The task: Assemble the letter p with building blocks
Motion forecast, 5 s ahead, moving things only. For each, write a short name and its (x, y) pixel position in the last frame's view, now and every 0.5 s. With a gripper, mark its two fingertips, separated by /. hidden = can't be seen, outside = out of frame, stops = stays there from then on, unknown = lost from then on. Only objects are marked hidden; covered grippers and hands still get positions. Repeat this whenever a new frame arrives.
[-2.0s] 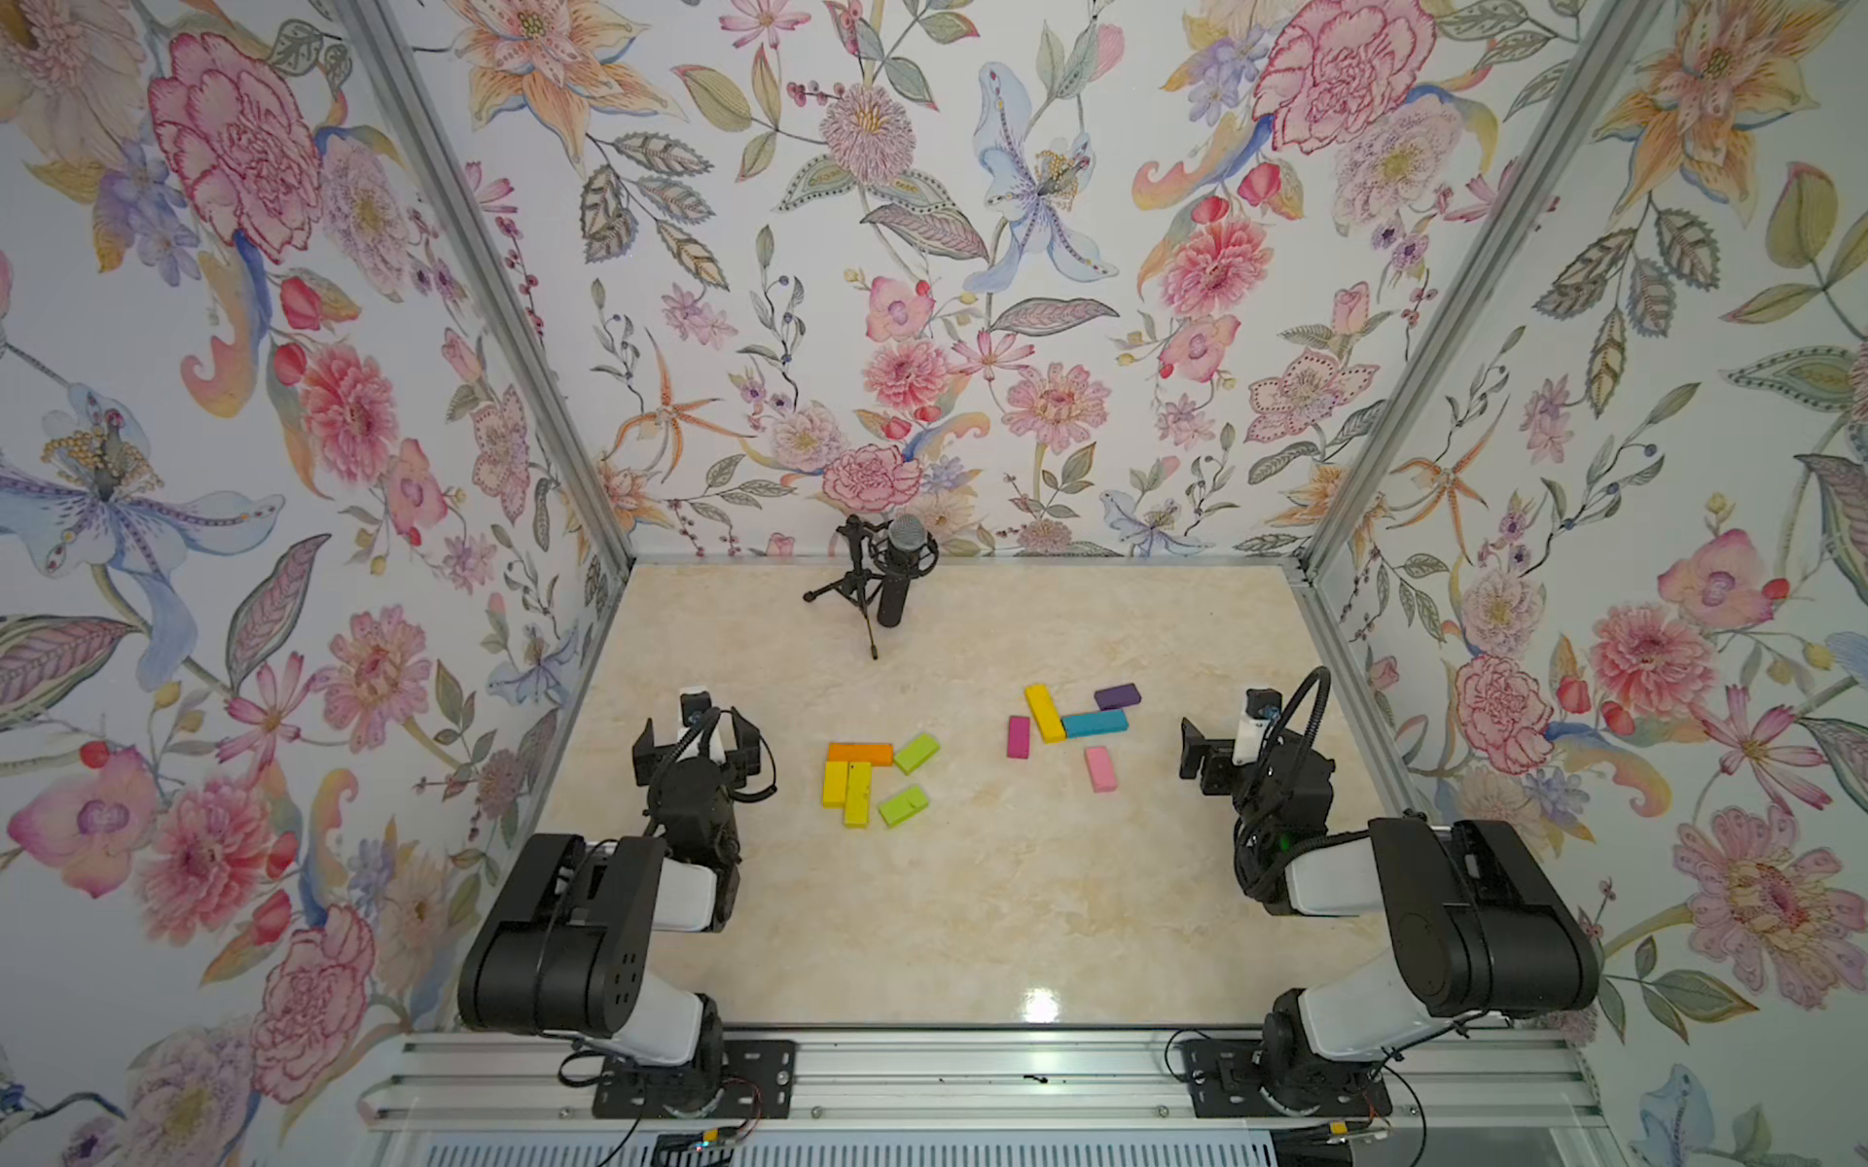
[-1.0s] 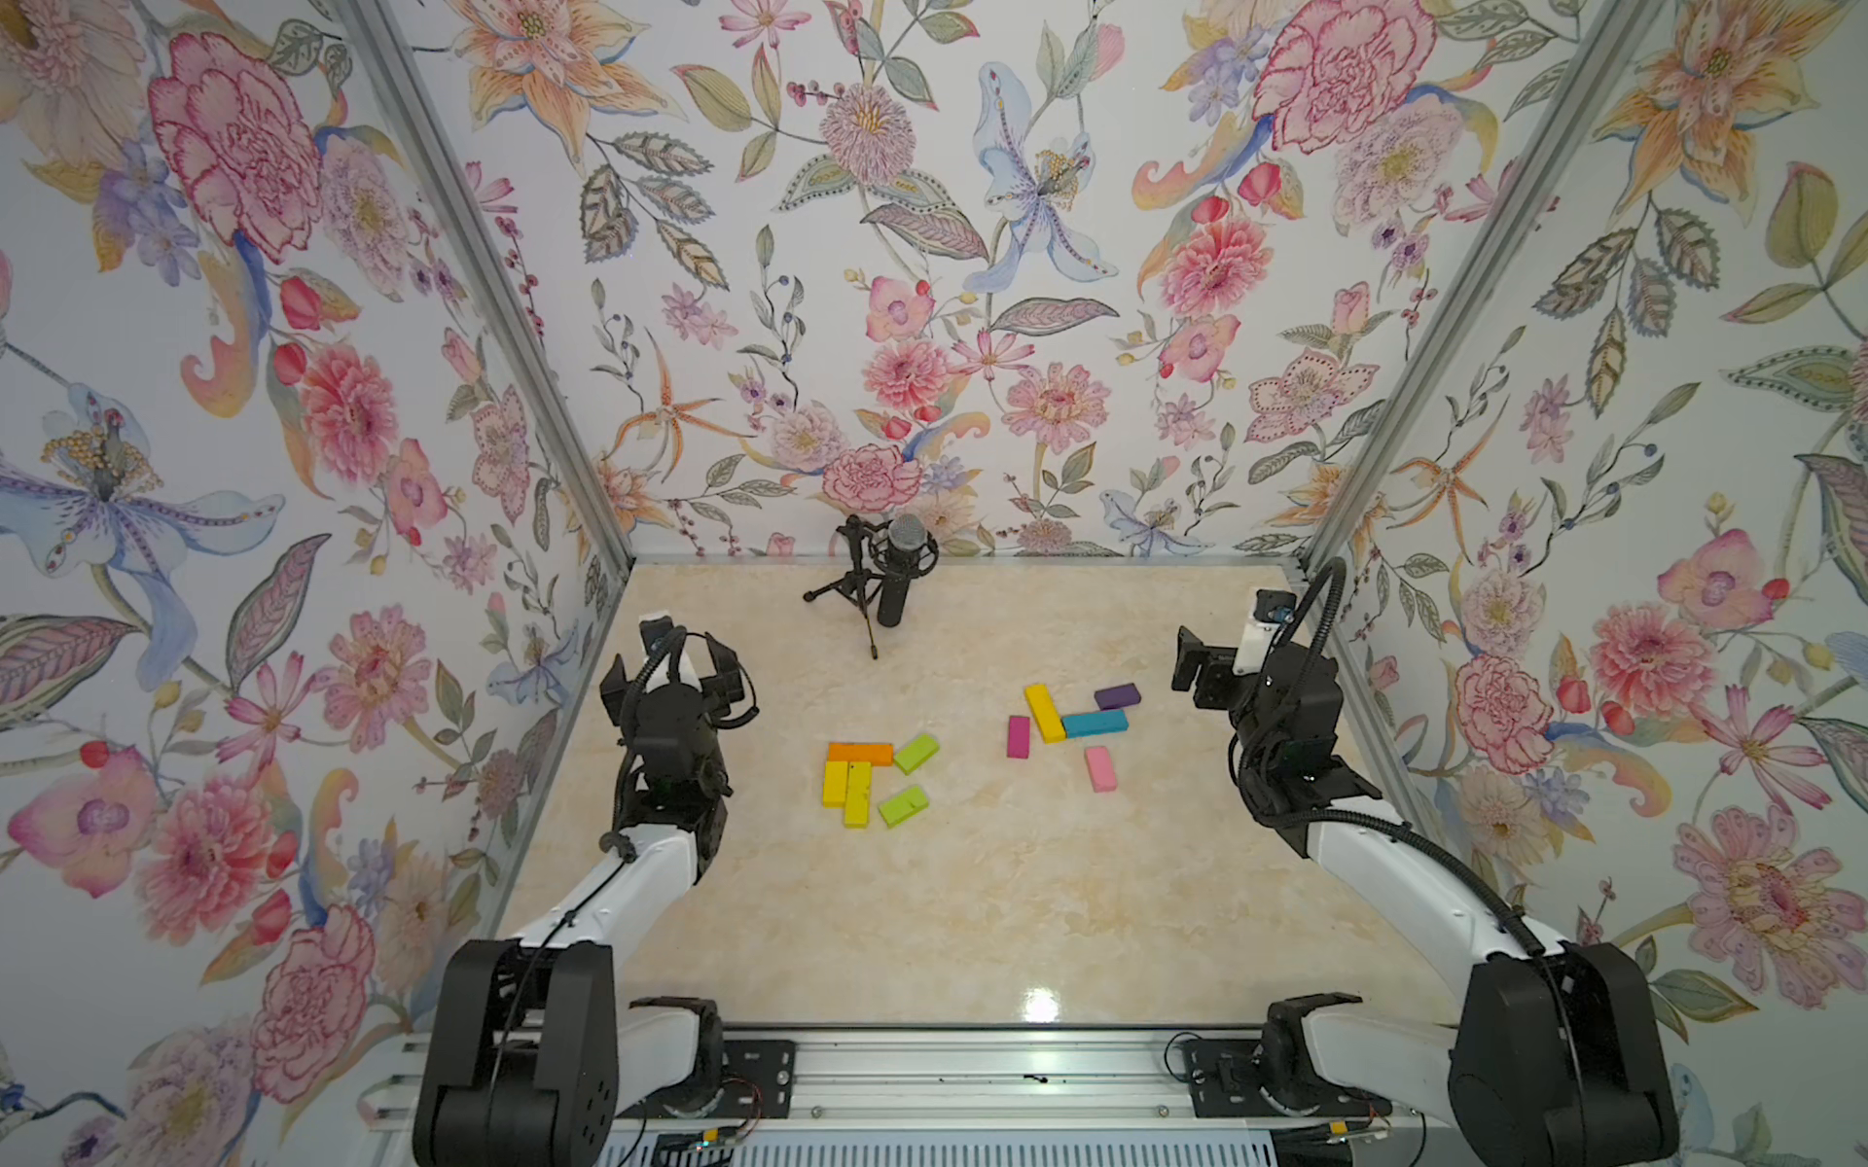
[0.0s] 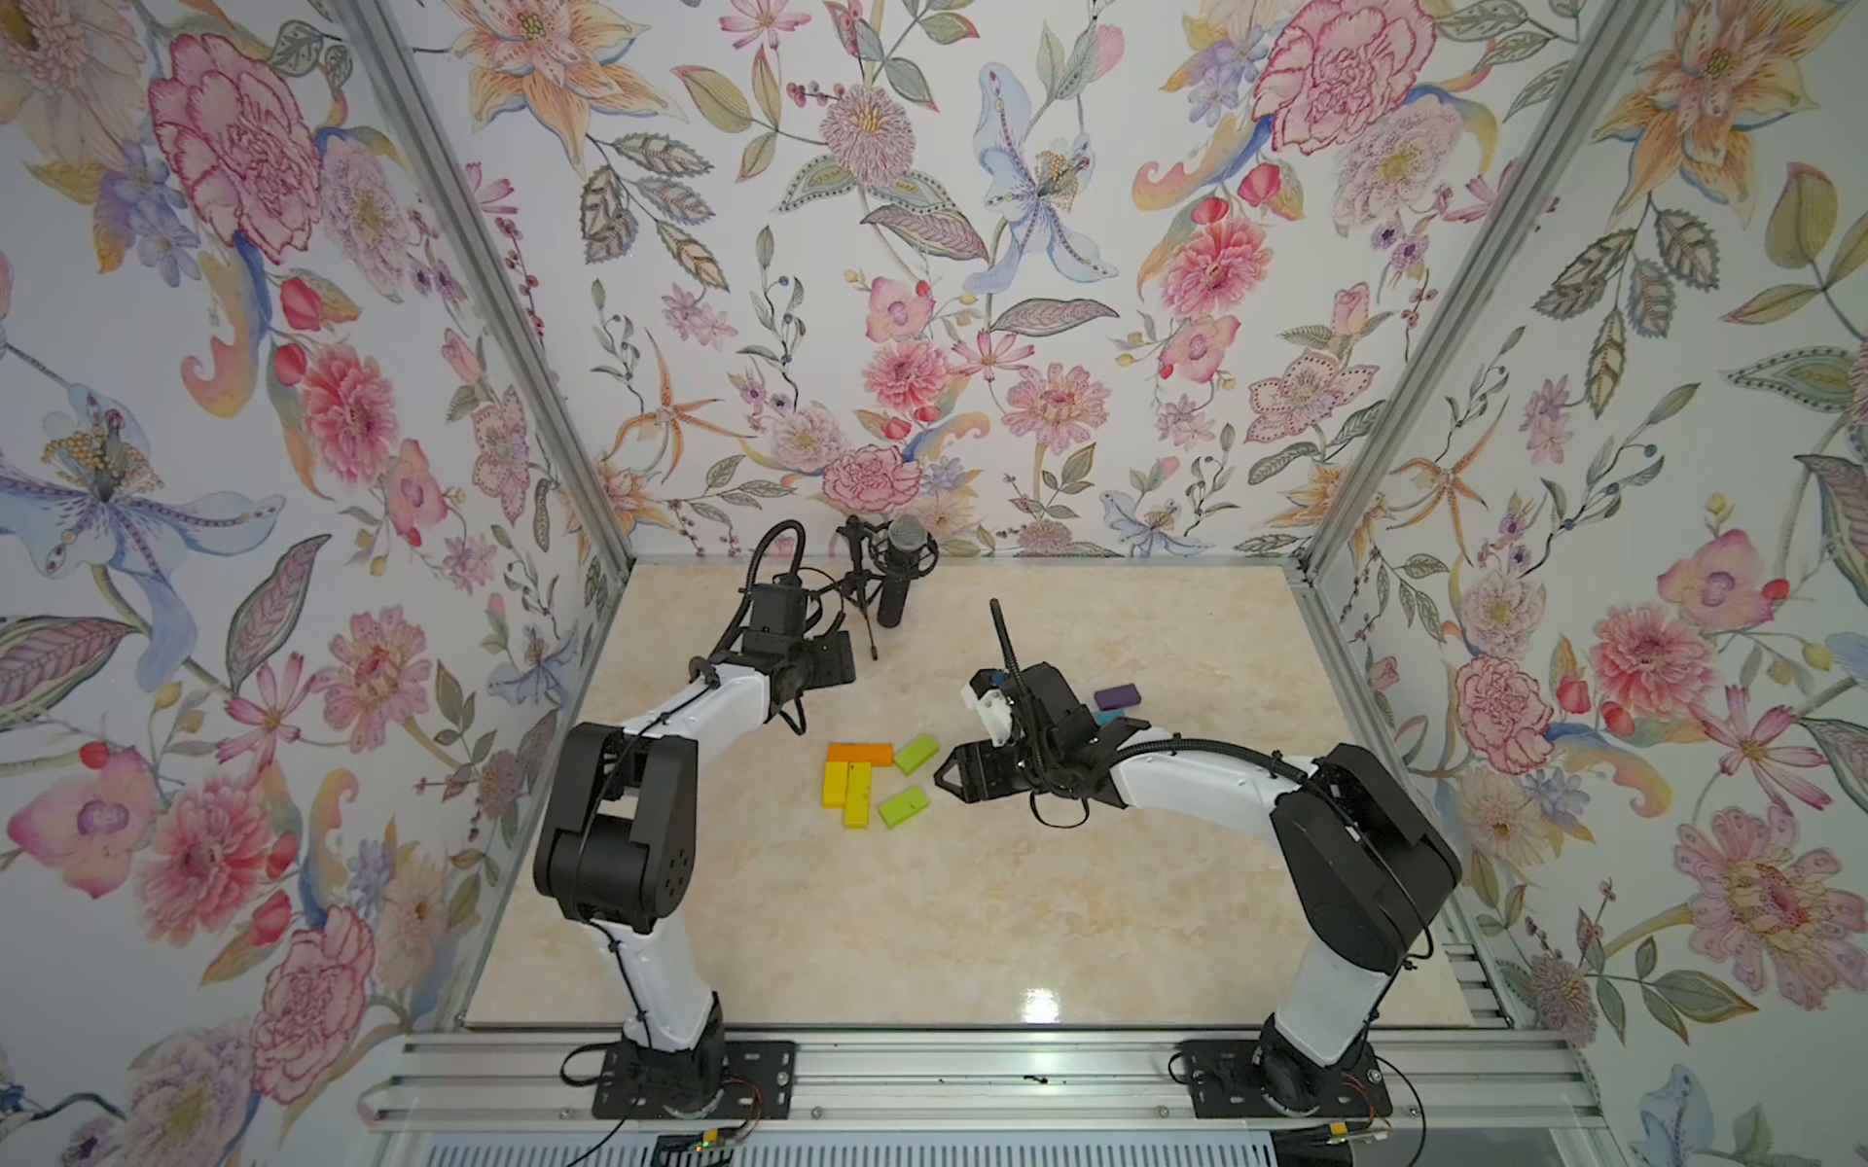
robot's left gripper: (796, 662)/(849, 653) (820, 699)/(870, 688) (825, 721)/(871, 706) (827, 720)/(870, 702) (822, 734)/(864, 713) (823, 744)/(863, 719) (822, 749)/(860, 724) (830, 742)/(861, 718) (834, 725)/(866, 700) (782, 723)/(826, 695) (762, 760)/(806, 729)
robot's right gripper: (941, 776)/(978, 768) (896, 784)/(931, 778) (863, 786)/(895, 780) (854, 782)/(888, 778) (857, 760)/(890, 761) (866, 748)/(898, 750) (864, 745)/(894, 747) (864, 743)/(892, 747) (869, 730)/(895, 735) (883, 743)/(914, 746) (867, 770)/(897, 767)

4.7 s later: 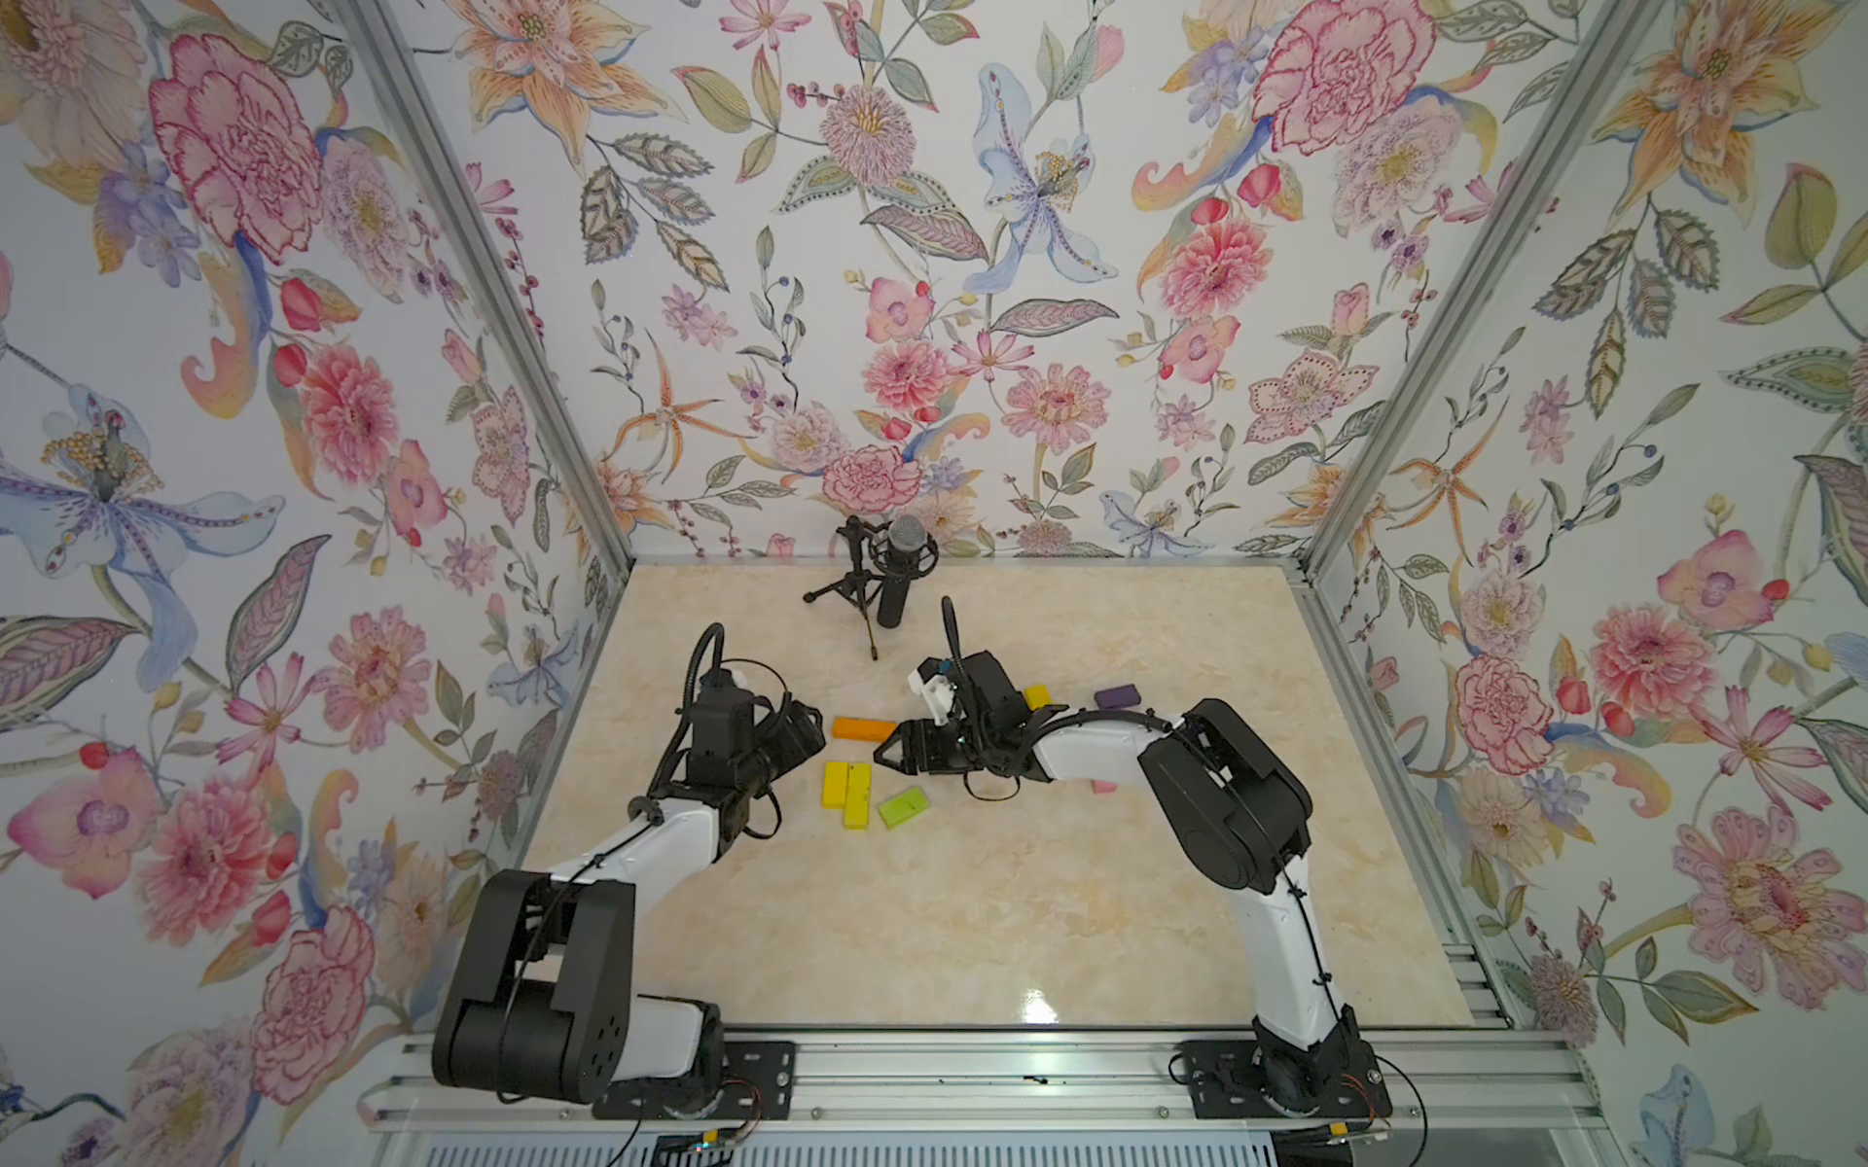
long yellow block: (858, 794) (858, 794) (858, 794) (855, 802) (846, 828) (838, 849) stops
robot's left gripper: (773, 743)/(818, 714) (762, 770)/(805, 739) (753, 774)/(793, 740) (729, 779)/(765, 741) (739, 791)/(775, 754) (752, 793)/(783, 760) (787, 777)/(791, 774) (816, 773)/(817, 773) (822, 771)/(822, 771) (823, 760)/(823, 760) (824, 753)/(825, 753)
robot's right gripper: (877, 755)/(908, 755) (855, 768)/(885, 764) (834, 756)/(863, 751) (829, 768)/(858, 763) (826, 799)/(854, 793) (824, 811)/(851, 804) (863, 794)/(864, 794) (854, 786)/(855, 786) (849, 775)/(850, 775) stops

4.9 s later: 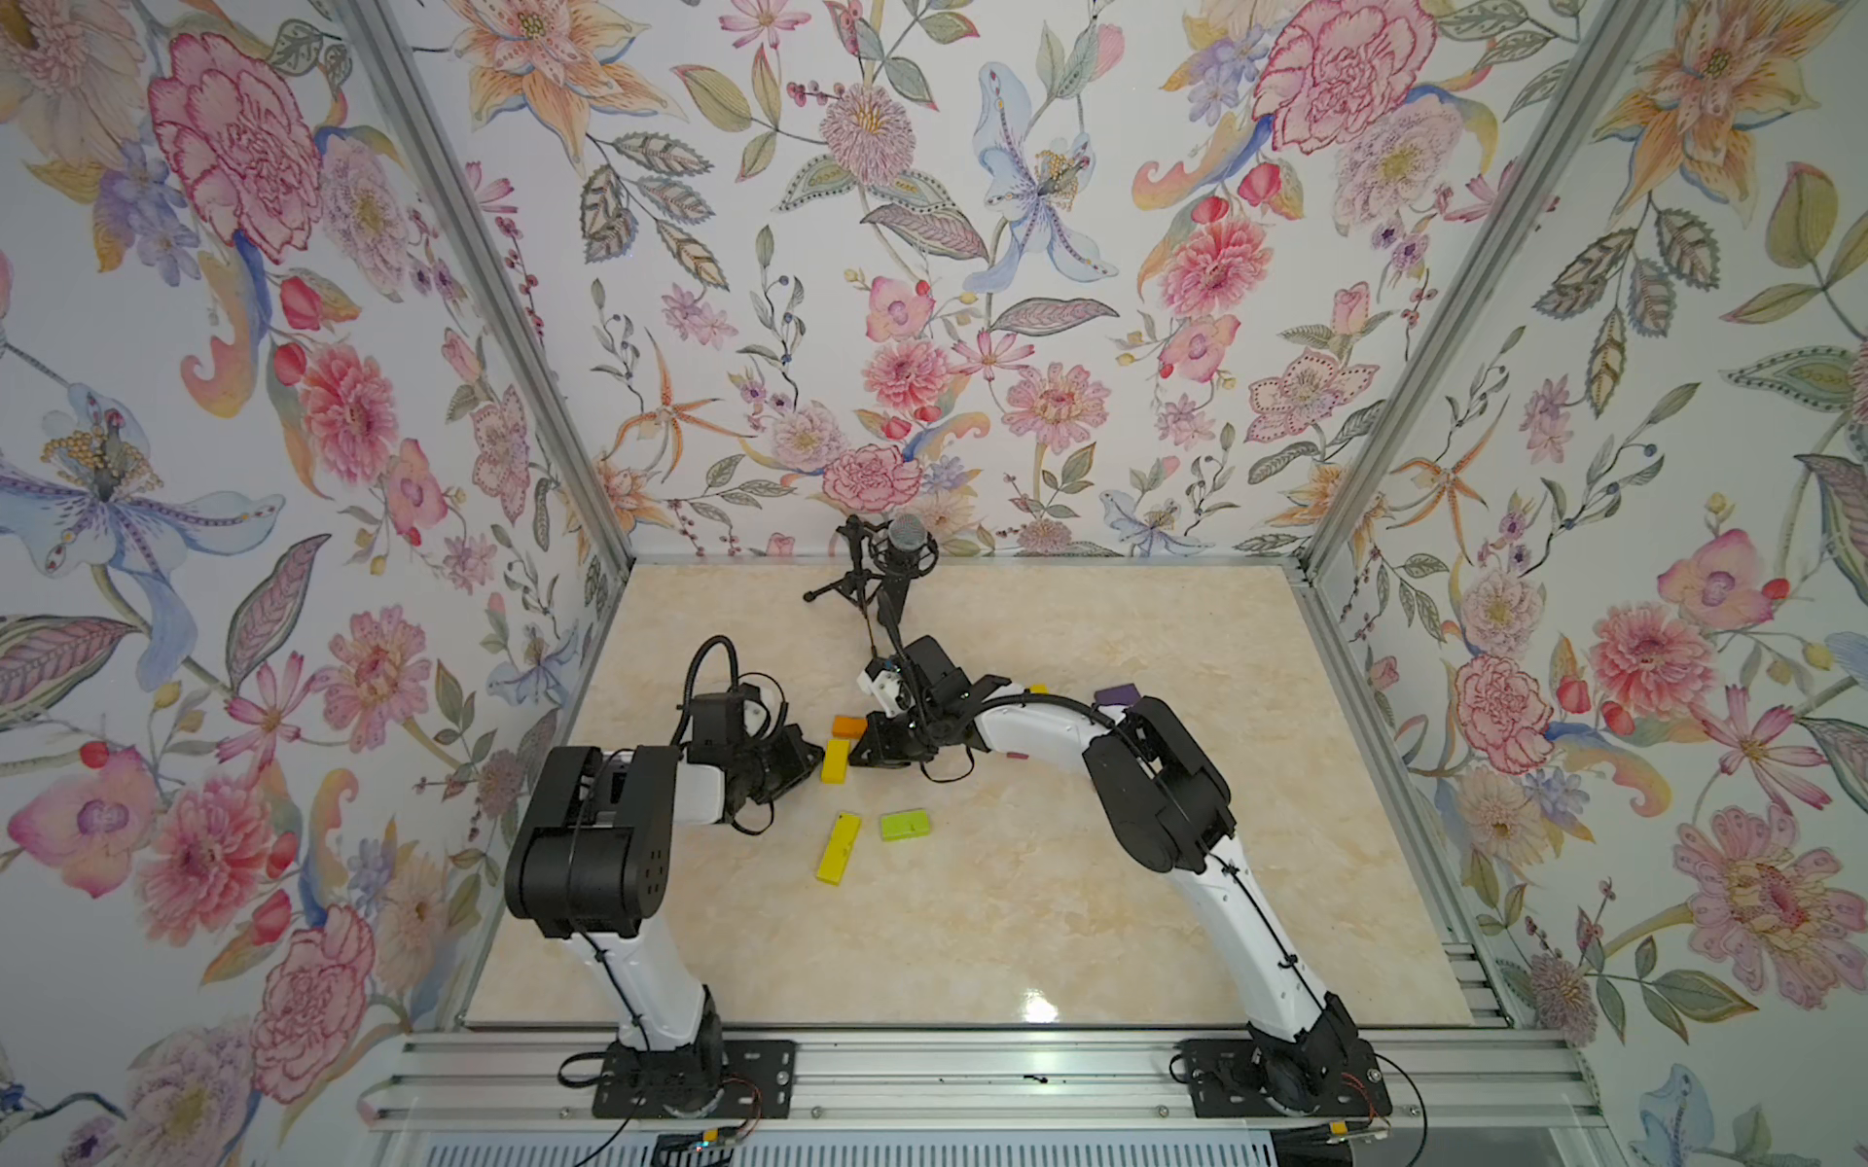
robot's left gripper: (824, 754)/(825, 754) (825, 750)/(825, 750) (826, 748)/(827, 748) (809, 745)/(829, 731) (762, 739)/(791, 721) (776, 747)/(806, 732) (838, 744)/(869, 734) (806, 718)/(833, 705) stops
robot's right gripper: (850, 760)/(851, 760) (851, 758)/(852, 758) (853, 754)/(854, 754) (860, 756)/(860, 756) (875, 750)/(877, 750) (907, 763)/(924, 761) (943, 749)/(971, 748) (892, 721)/(918, 720) (855, 745)/(873, 745) (837, 742)/(854, 744) (839, 745)/(857, 746)

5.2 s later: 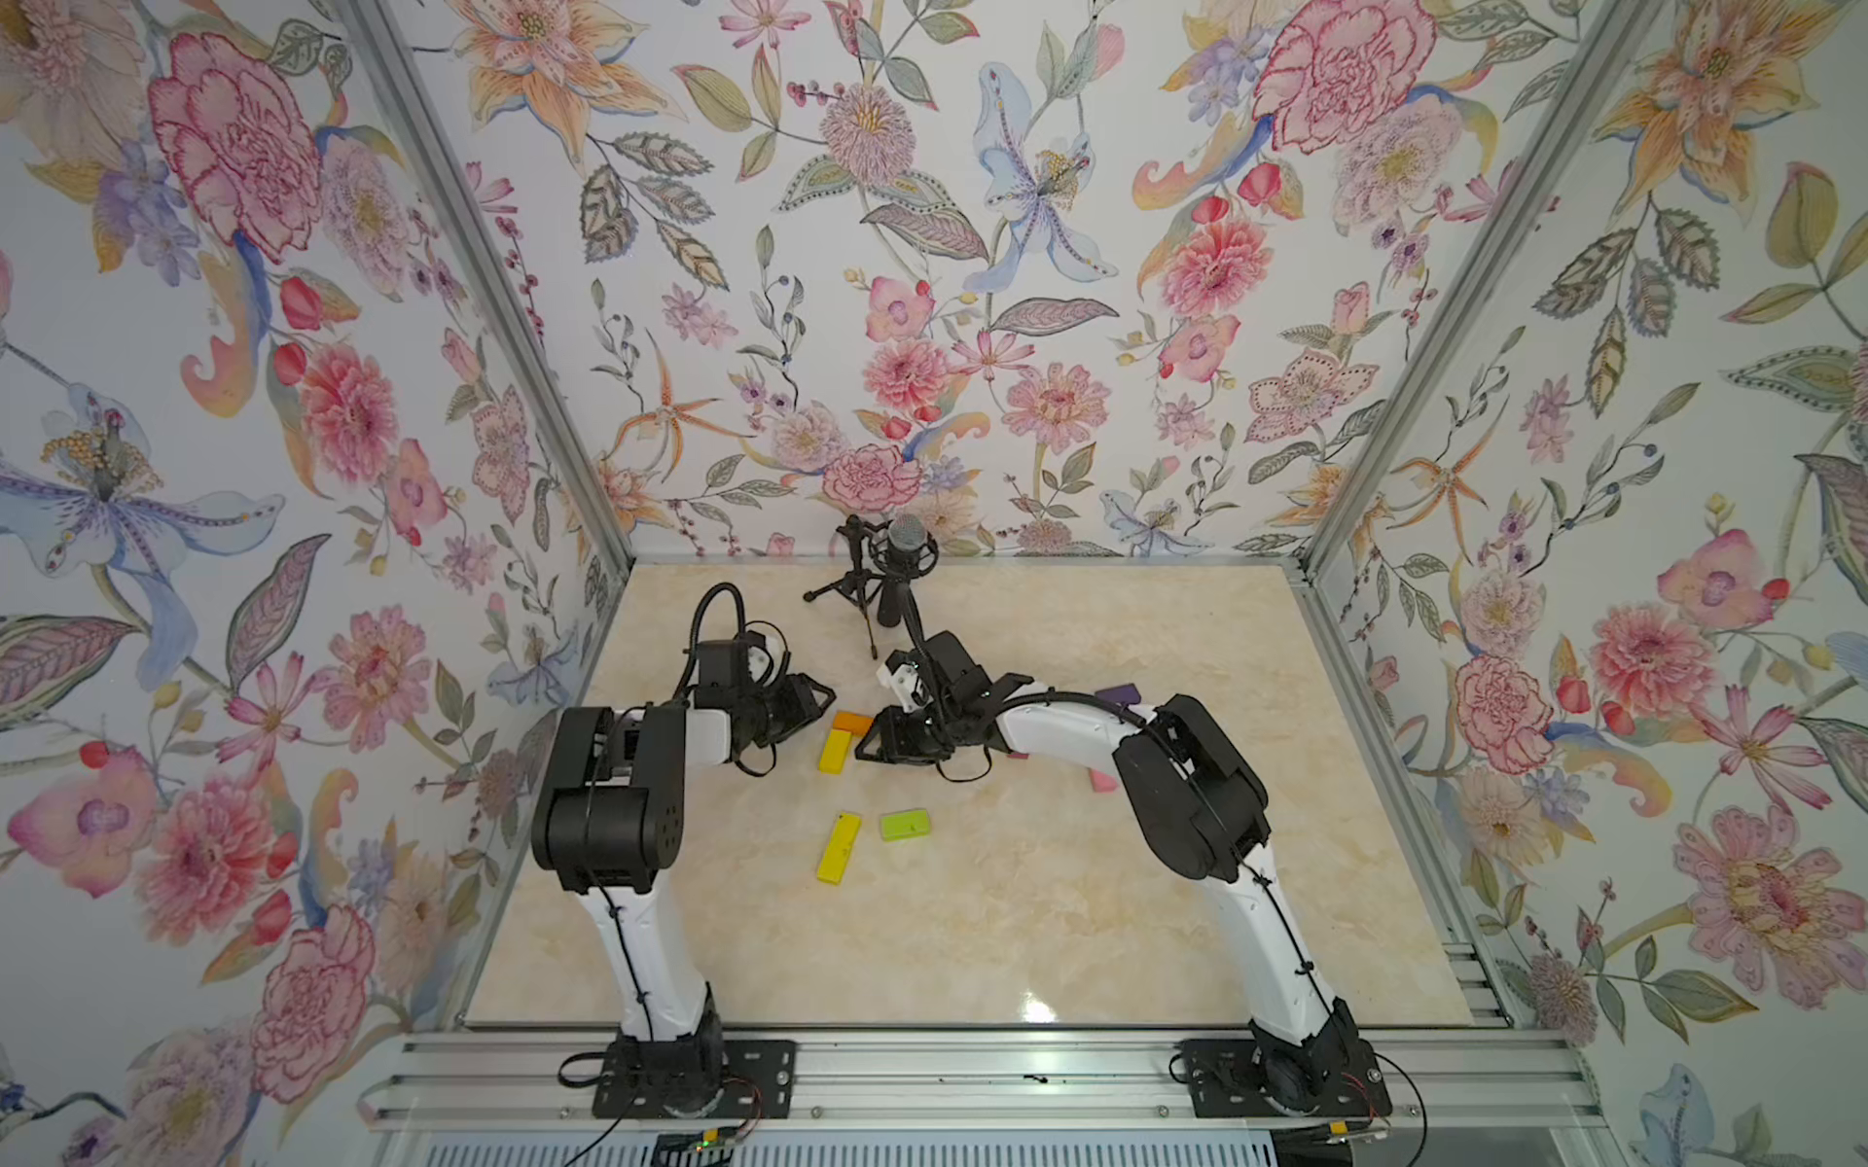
robot's left gripper: (813, 708)/(833, 695) (823, 695)/(835, 687) (832, 704)/(838, 700) (838, 710)/(843, 706) (837, 713)/(842, 710) (831, 720)/(837, 716) (790, 729)/(806, 717) (802, 761)/(810, 755) (815, 764)/(820, 761) (818, 763)/(823, 759) (801, 761)/(811, 755)
robot's right gripper: (859, 752)/(877, 753) (877, 721)/(896, 723) (882, 730)/(901, 732) (882, 731)/(901, 734) (875, 733)/(894, 735) (873, 732)/(891, 734) (875, 731)/(893, 734) (910, 743)/(929, 744) (895, 756)/(912, 757) stops

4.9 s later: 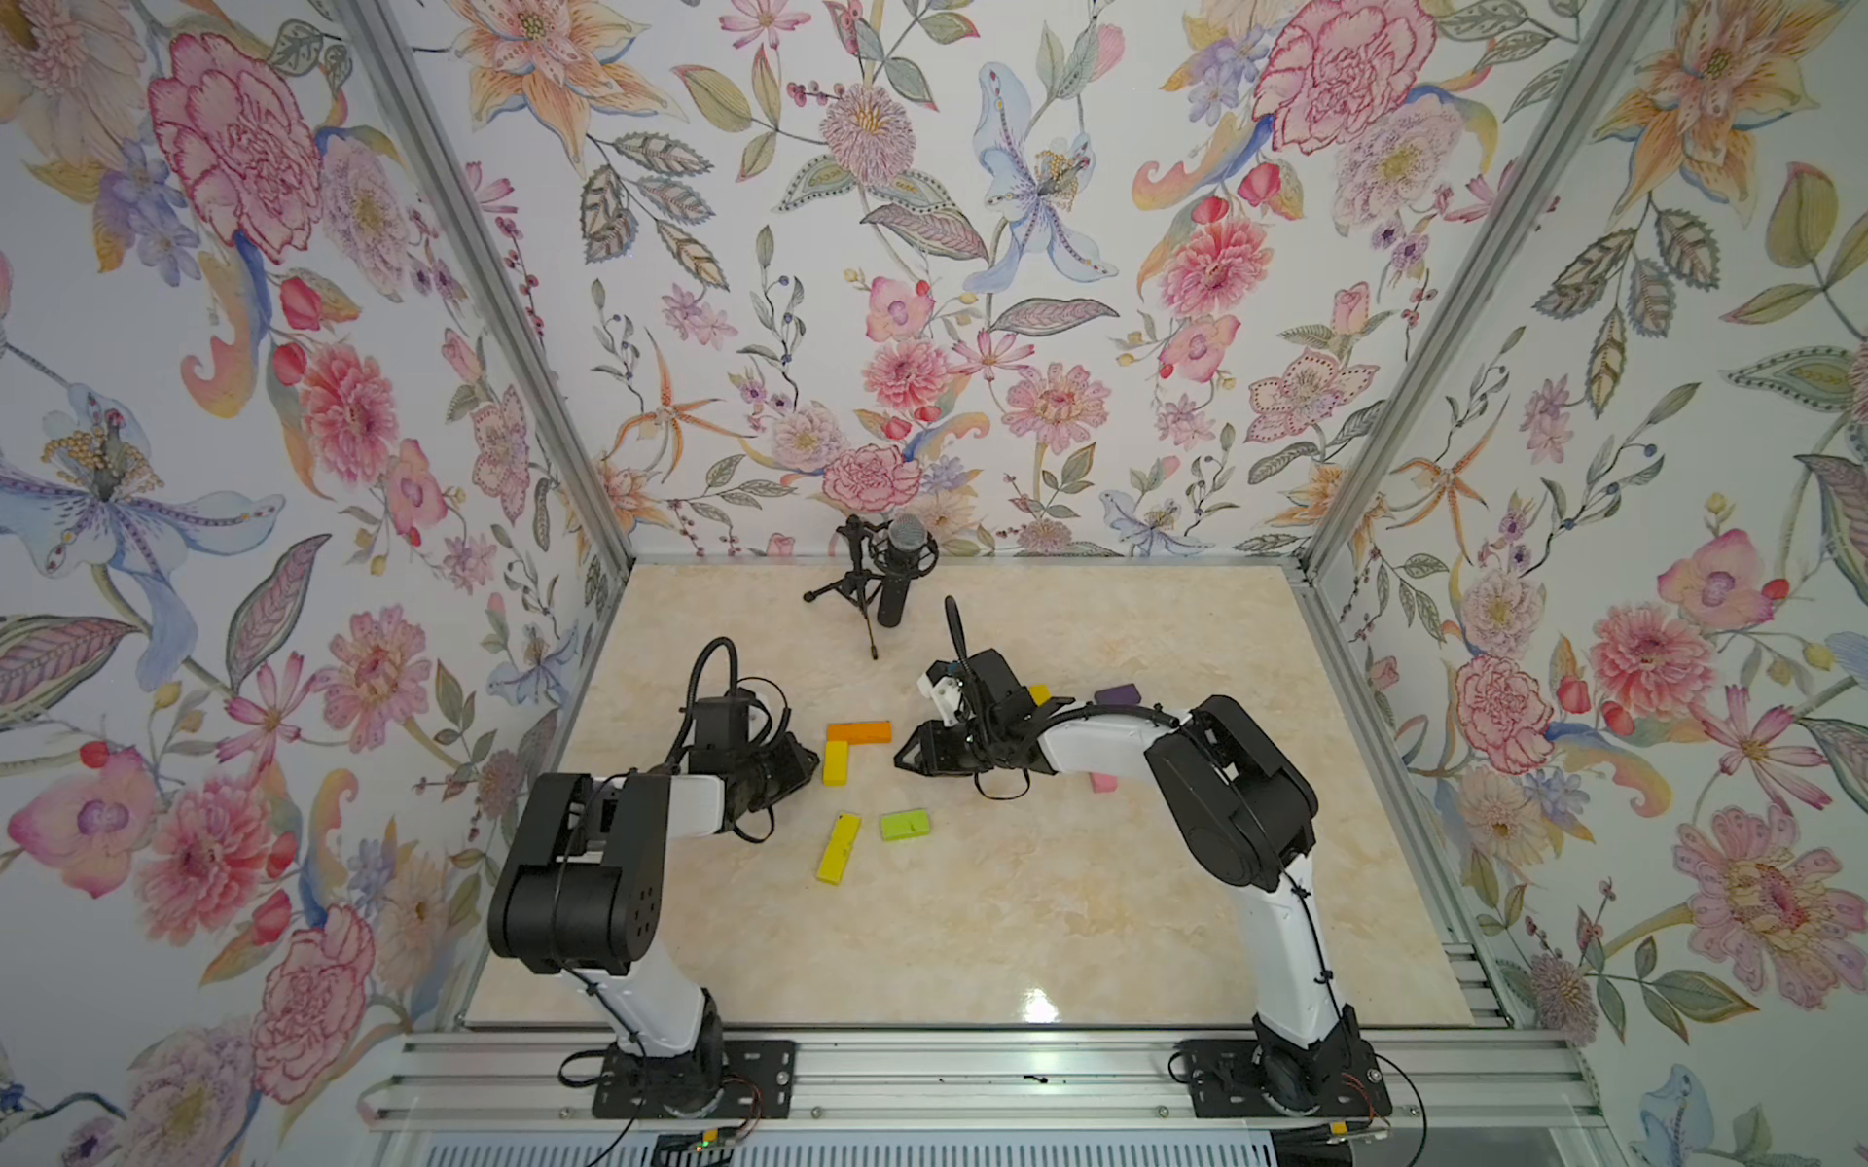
robot's left gripper: (813, 763)/(819, 759) (807, 735)/(836, 723) (899, 674)/(922, 668) (930, 687)/(945, 685) (940, 707)/(953, 706) (931, 742)/(939, 741) (940, 764)/(946, 764) (935, 768)/(940, 768) (911, 721)/(929, 720) (828, 736)/(847, 731) (771, 728)/(791, 720)
robot's right gripper: (897, 761)/(914, 761) (936, 706)/(971, 705) (964, 706)/(996, 708) (952, 723)/(978, 725) (956, 724)/(981, 727) (949, 728)/(972, 731) (946, 740)/(968, 743) (941, 755)/(963, 758) (936, 740)/(968, 739) (942, 745)/(977, 739) (942, 736)/(959, 733)

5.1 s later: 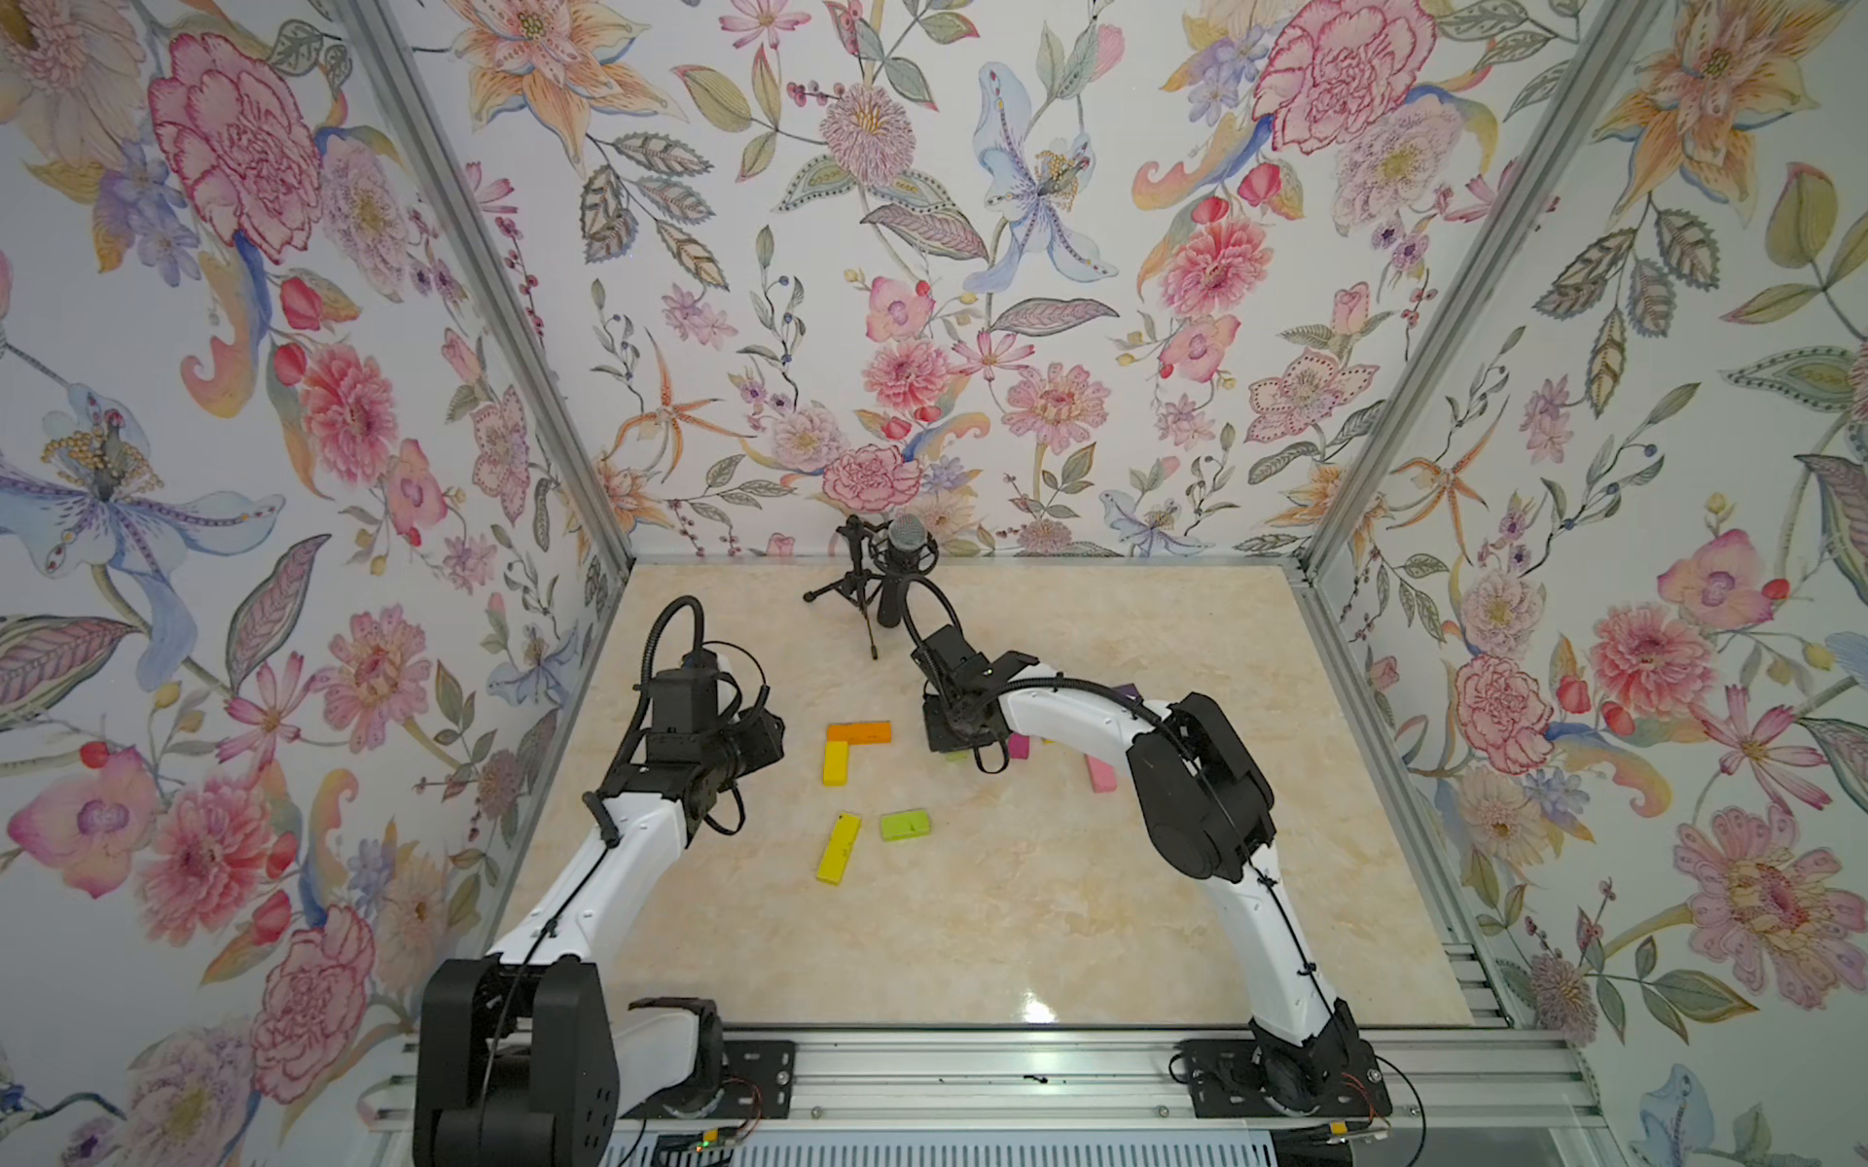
robot's left gripper: (765, 732)/(784, 724) (770, 735)/(789, 727) (776, 754)/(793, 746) (779, 760)/(795, 752) (775, 765)/(791, 757) (778, 782)/(792, 775) stops
robot's right gripper: (941, 736)/(959, 733) (945, 756)/(962, 753) (915, 776)/(933, 773) (893, 774)/(925, 769) (933, 790)/(968, 785) (946, 777)/(976, 774) (949, 733)/(971, 731) (937, 749)/(955, 747) (925, 778)/(945, 775) (925, 791)/(945, 788) (921, 802)/(955, 796)

